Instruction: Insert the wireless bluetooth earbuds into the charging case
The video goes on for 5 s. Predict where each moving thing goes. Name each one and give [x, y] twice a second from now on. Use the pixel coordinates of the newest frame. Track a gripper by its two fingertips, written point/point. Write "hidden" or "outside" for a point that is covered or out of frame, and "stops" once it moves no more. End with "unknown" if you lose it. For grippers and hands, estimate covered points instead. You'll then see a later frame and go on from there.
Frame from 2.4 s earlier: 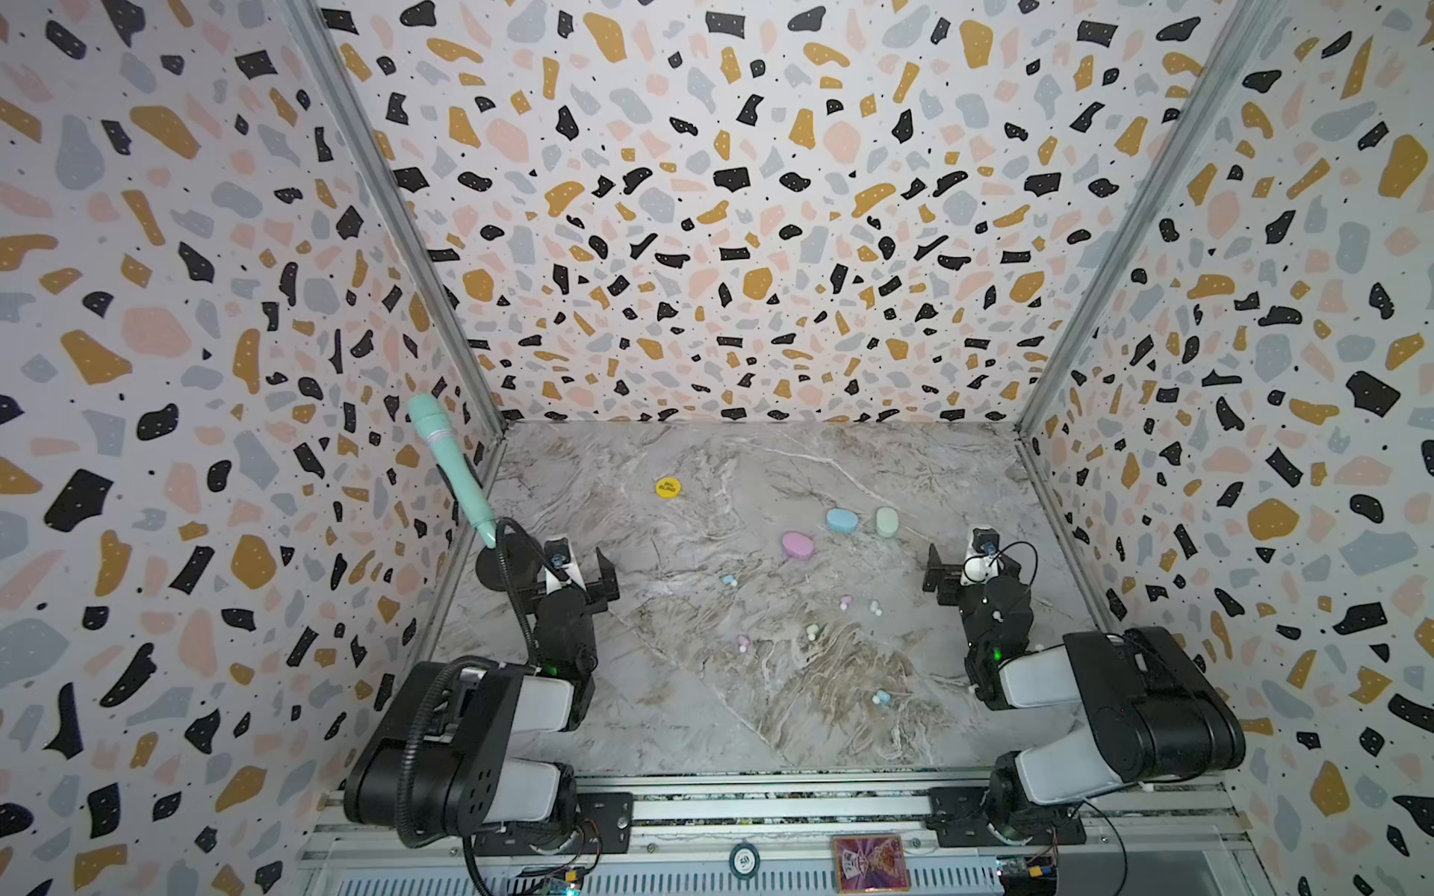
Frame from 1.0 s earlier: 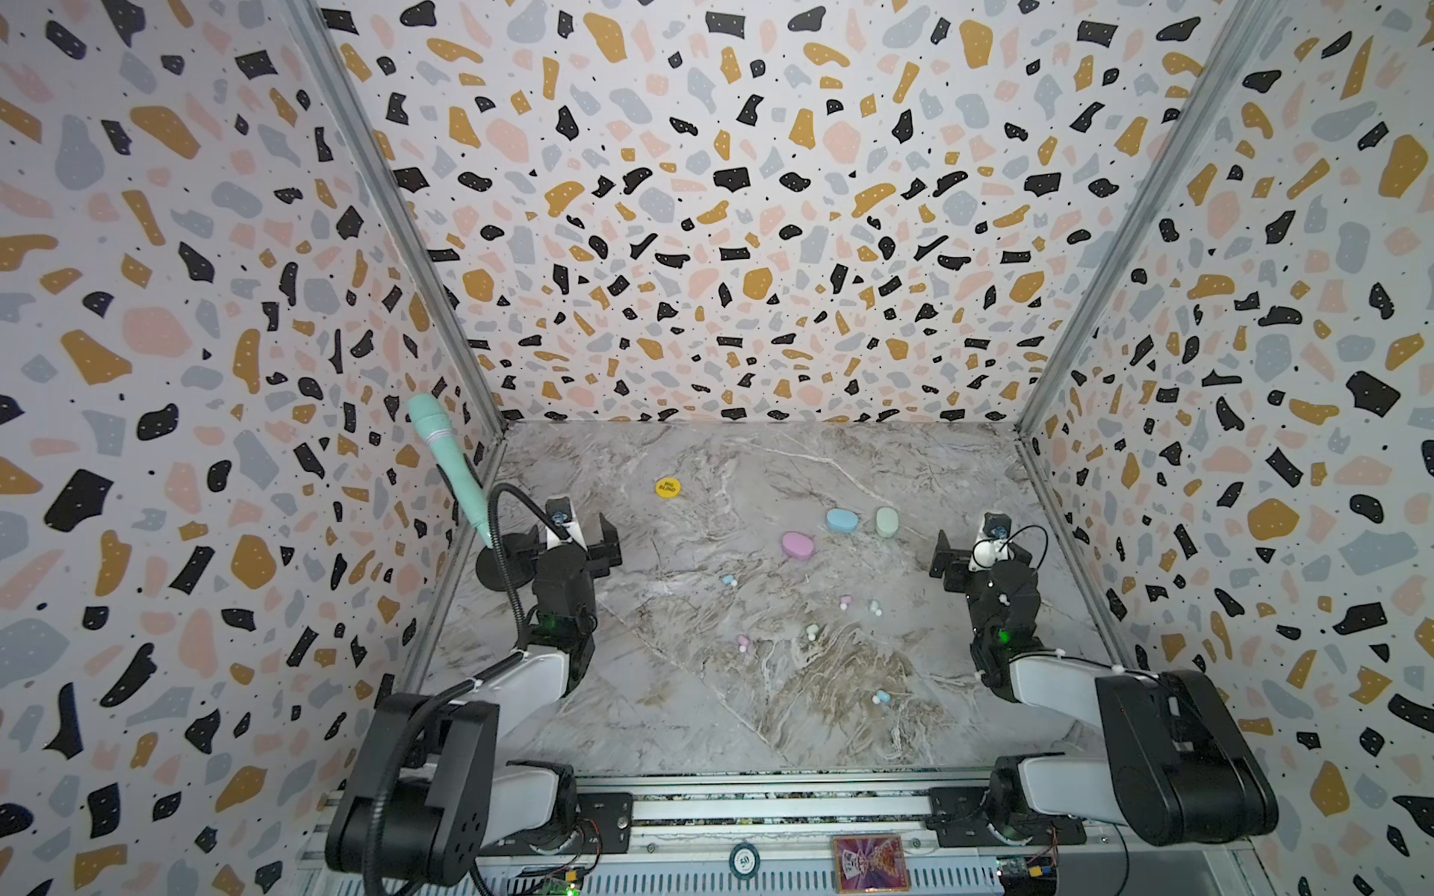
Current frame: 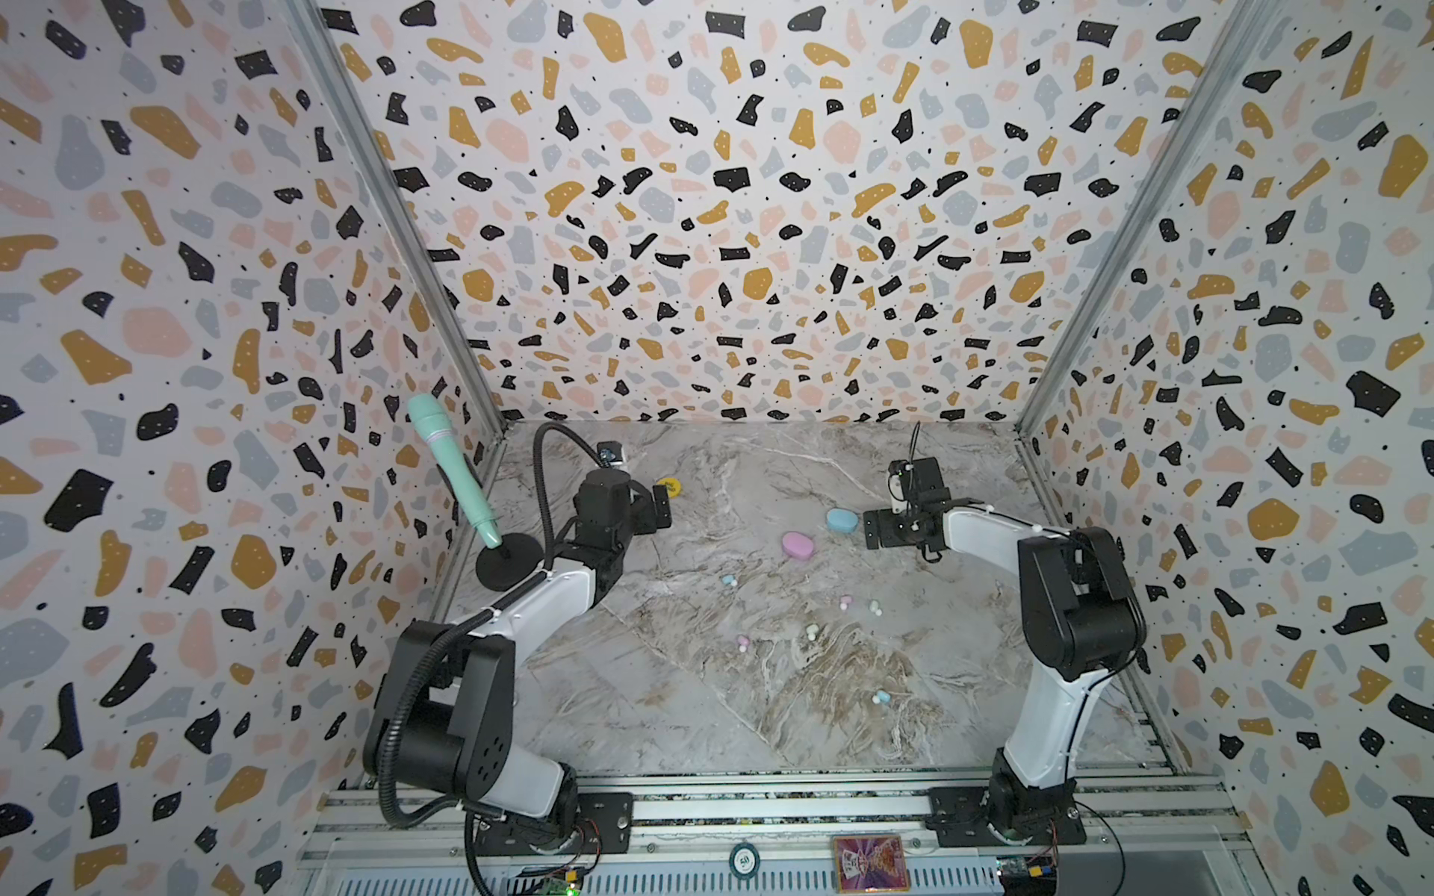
robot's right gripper: [869, 531]/[917, 527] [883, 531]/[931, 529] [910, 532]/[960, 535] [892, 489]/[938, 496] [870, 501]/[904, 502] [851, 509]/[881, 507] [873, 498]/[916, 493] [877, 512]/[916, 509] stops

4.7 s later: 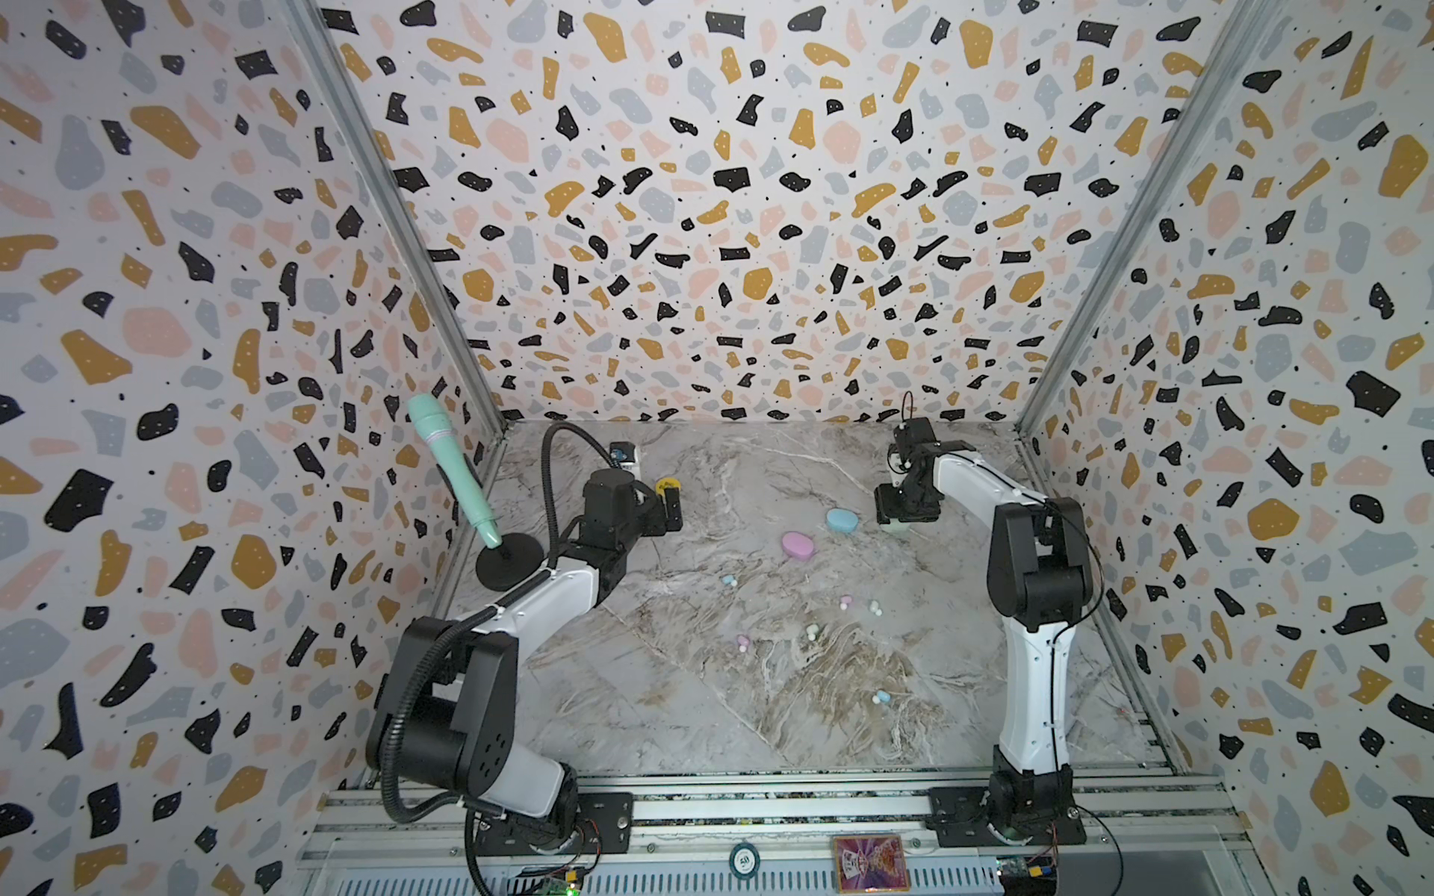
mint green charging case: [896, 520] [896, 520] hidden hidden hidden hidden [802, 572] stops
robot's left gripper: [623, 494]/[678, 493] [631, 494]/[686, 496] [711, 537]/[760, 561] [762, 549]/[802, 593] [781, 554]/[811, 601] [793, 551]/[819, 595] [801, 554]/[821, 592] stops
robot's right gripper: [880, 519]/[910, 518] [882, 522]/[911, 521] [875, 525]/[907, 523] [813, 556]/[843, 549] [792, 552]/[822, 546] [791, 556]/[822, 550] [785, 562]/[816, 555] stops

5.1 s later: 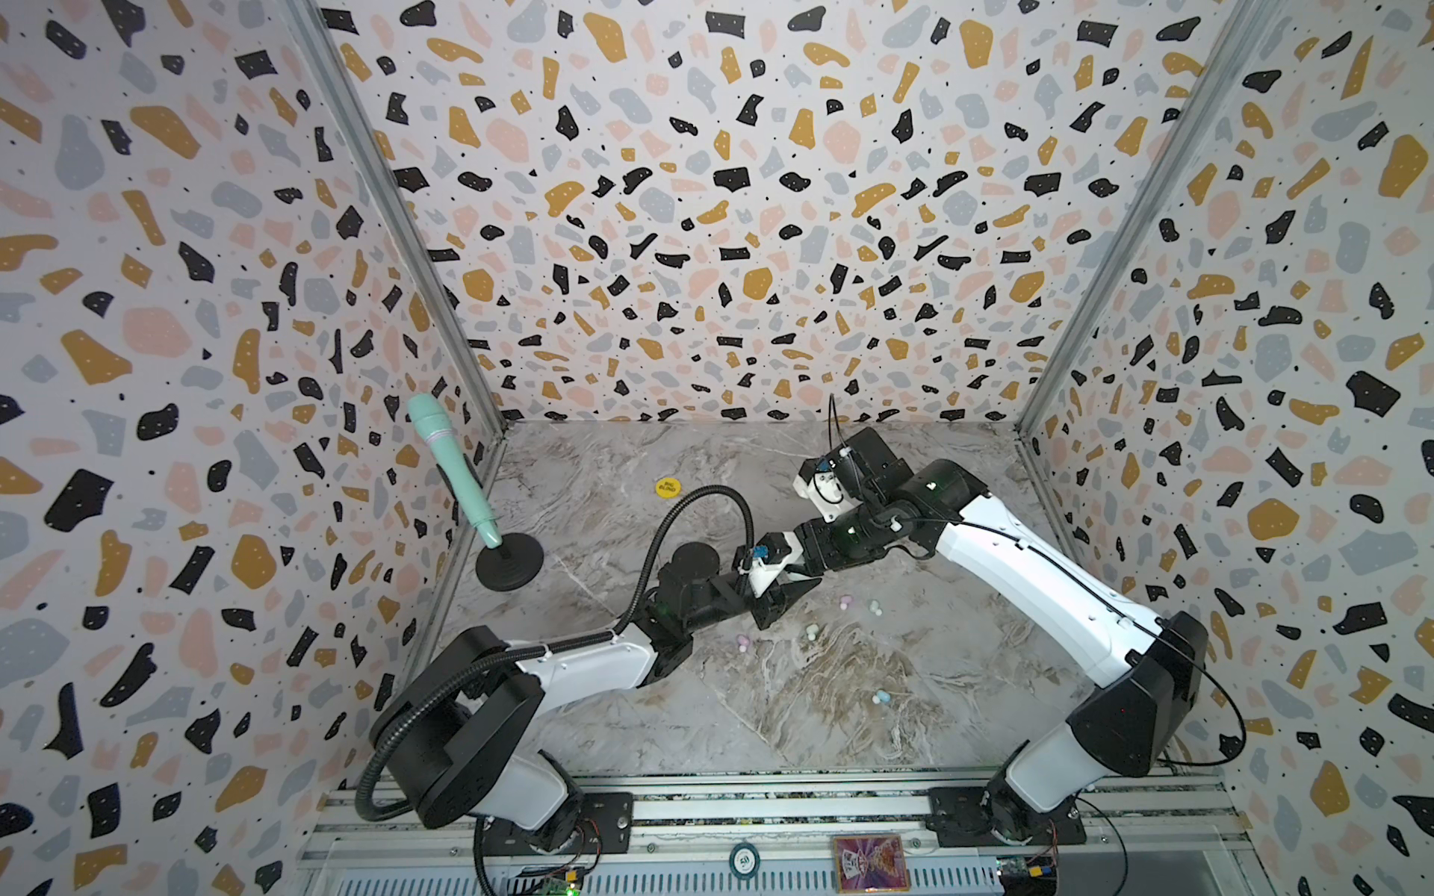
robot's left gripper: [808, 558]/[821, 583] [808, 557]/[821, 582] [809, 562]/[822, 586] [817, 577]/[826, 603] [832, 587]/[837, 613] [829, 586]/[834, 612] stops
robot's right gripper: [785, 566]/[816, 560] [784, 565]/[821, 558] [803, 550]/[847, 545] [846, 568]/[885, 542] [831, 601]/[856, 557] [825, 607]/[849, 563] [831, 589]/[859, 550] [839, 568]/[874, 534] [833, 567]/[867, 531] [827, 564]/[861, 529] [820, 567]/[855, 530]

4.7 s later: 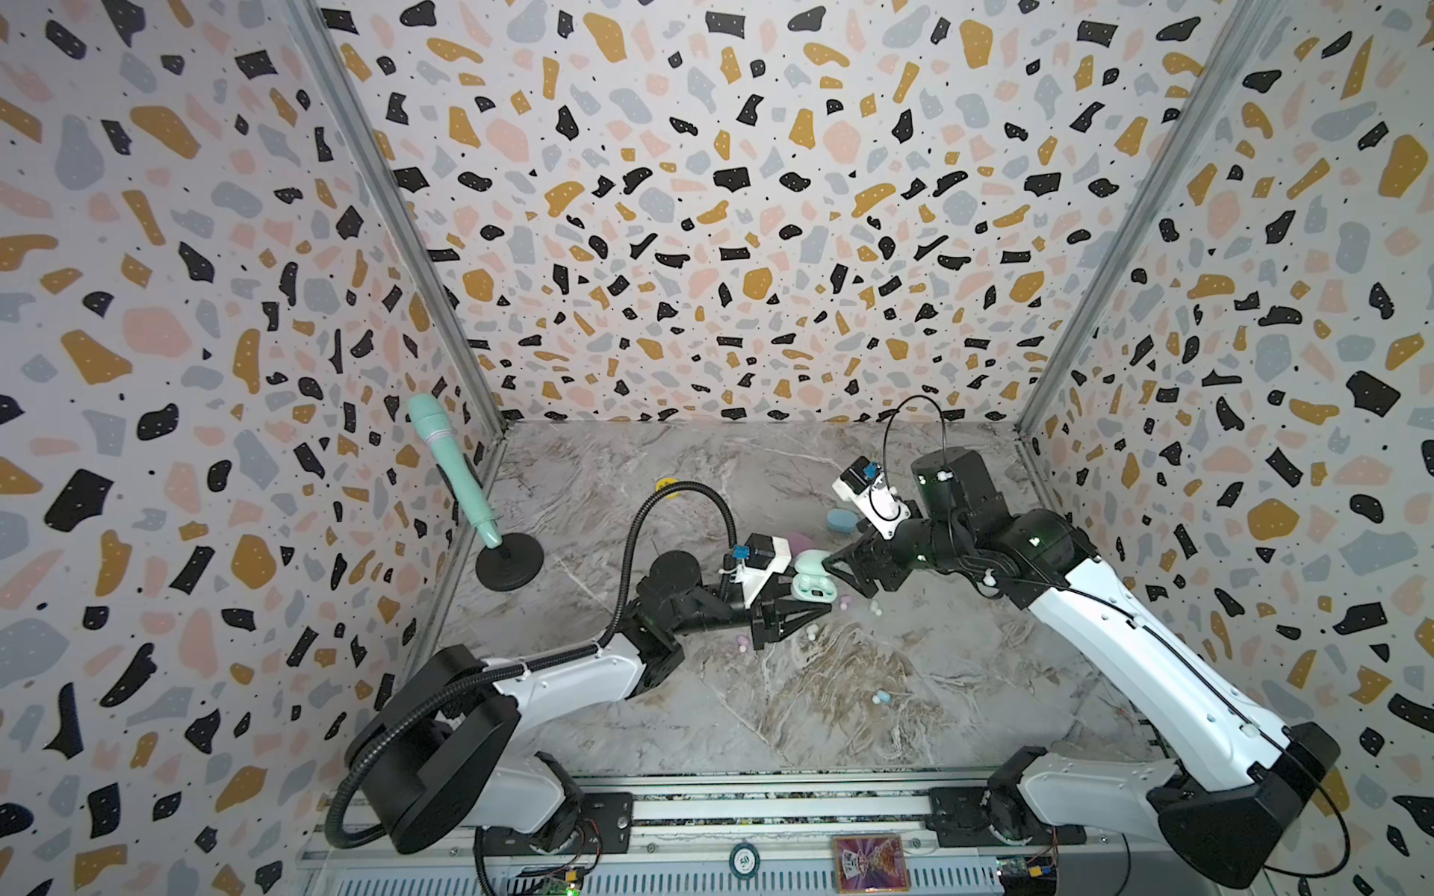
mint green charging case: [813, 578] [802, 578] [791, 567] [787, 568] [788, 573] [789, 578] stops
robot's left gripper: [824, 584]/[831, 610] [812, 584]/[820, 609] [800, 567]/[809, 590] [798, 575]/[806, 598] [801, 586]/[809, 610] stops
robot's right gripper: [825, 562]/[859, 528] [822, 568]/[858, 531] [848, 573]/[887, 552] [802, 582]/[834, 554] [791, 562]/[823, 533] [790, 561]/[822, 534] [788, 570]/[823, 538] [832, 557]/[869, 533] [862, 620]/[908, 623] [875, 614]/[902, 622] [862, 596]/[882, 600]

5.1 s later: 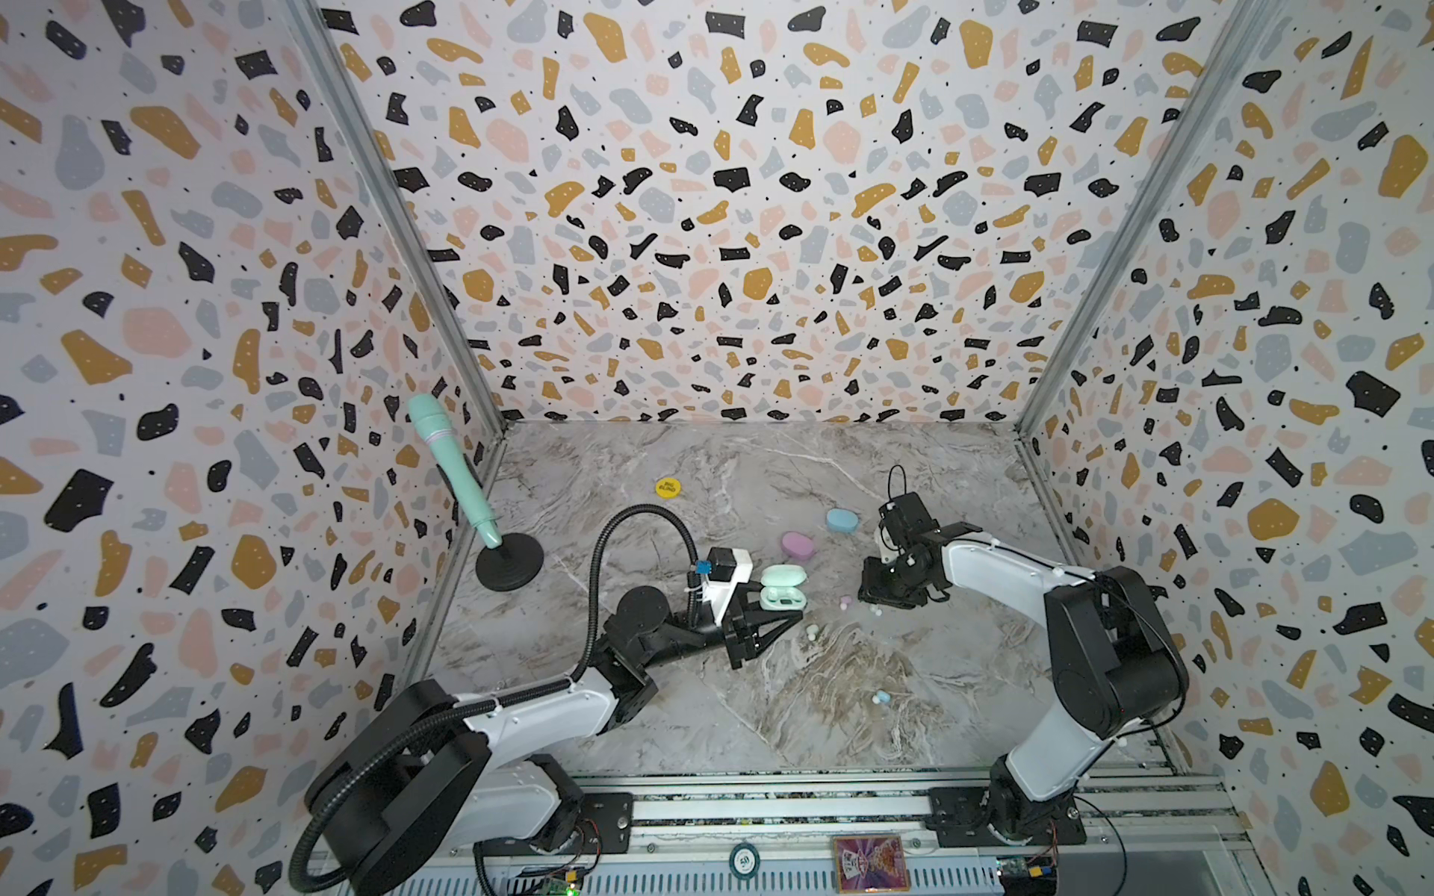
mint green earbud: hidden hidden hidden [874, 603] hidden hidden [830, 588] [807, 590] [798, 589] stops
robot's right gripper: [860, 596]/[879, 599] [866, 605]/[881, 607] [869, 604]/[877, 605] [867, 601]/[874, 602] [862, 571]/[868, 573] [859, 562]/[863, 562] [823, 596]/[825, 594] [805, 582]/[807, 580] [798, 586]/[799, 584] stops

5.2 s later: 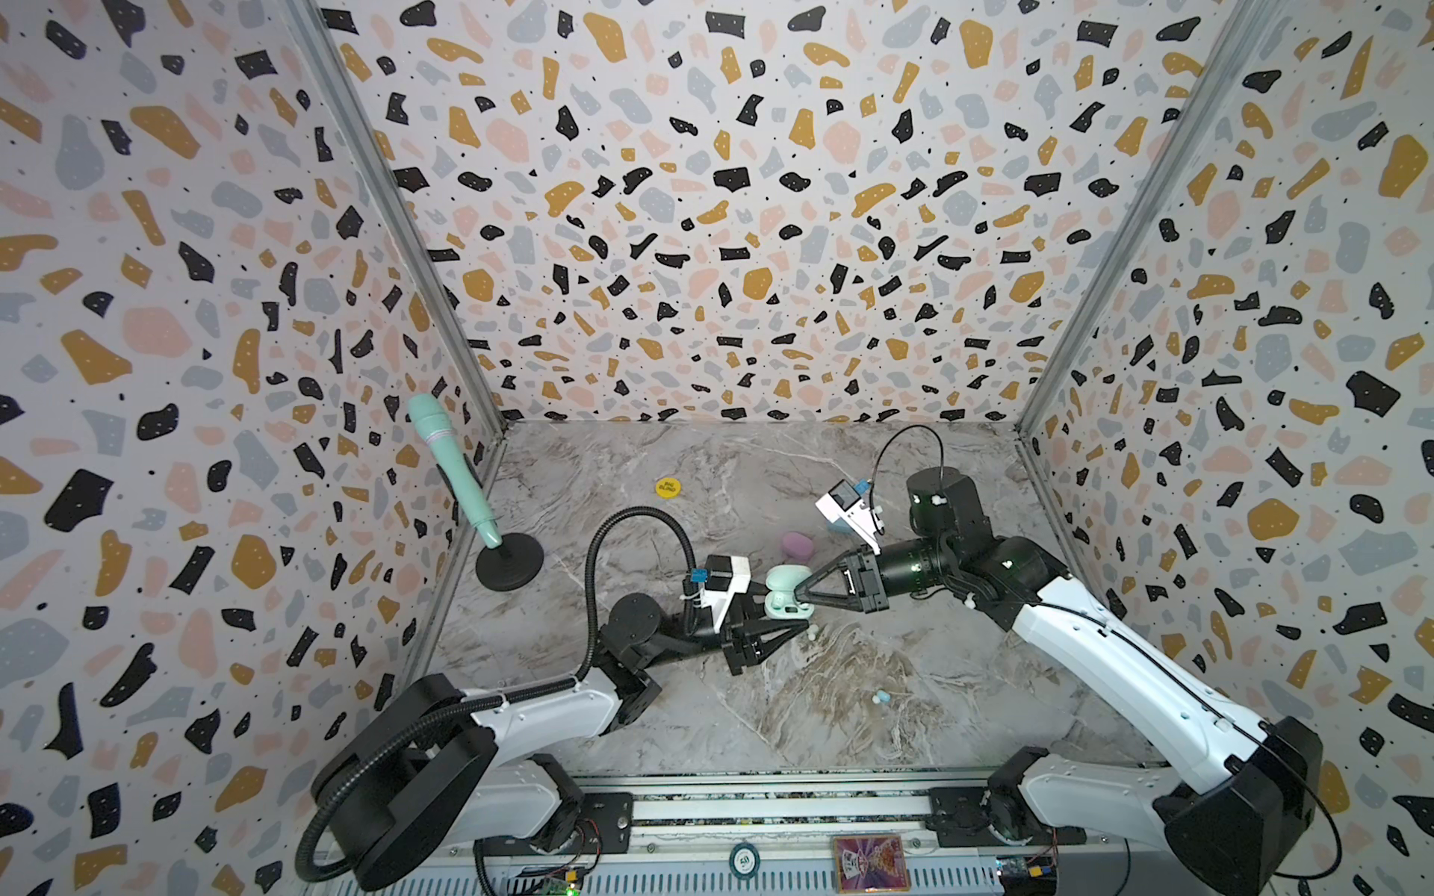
mint green charging case: [789, 591] [788, 590] [787, 589] [788, 591] [784, 592] [772, 588] [761, 590] stops
robot's left gripper: [802, 599]/[808, 626] [802, 600]/[808, 626] [801, 598]/[807, 623] [800, 599]/[808, 624] [797, 595]/[804, 622] [781, 585]/[790, 610] [769, 592]/[780, 616] stops
robot's right gripper: [796, 592]/[798, 591] [793, 595]/[795, 593] [791, 587]/[797, 583] [795, 588]/[805, 580] [817, 595]/[829, 583] [829, 612]/[856, 613] [807, 627]/[841, 640] [795, 625]/[824, 638] [784, 615]/[811, 626] [787, 605]/[810, 608] [792, 624]/[811, 624]

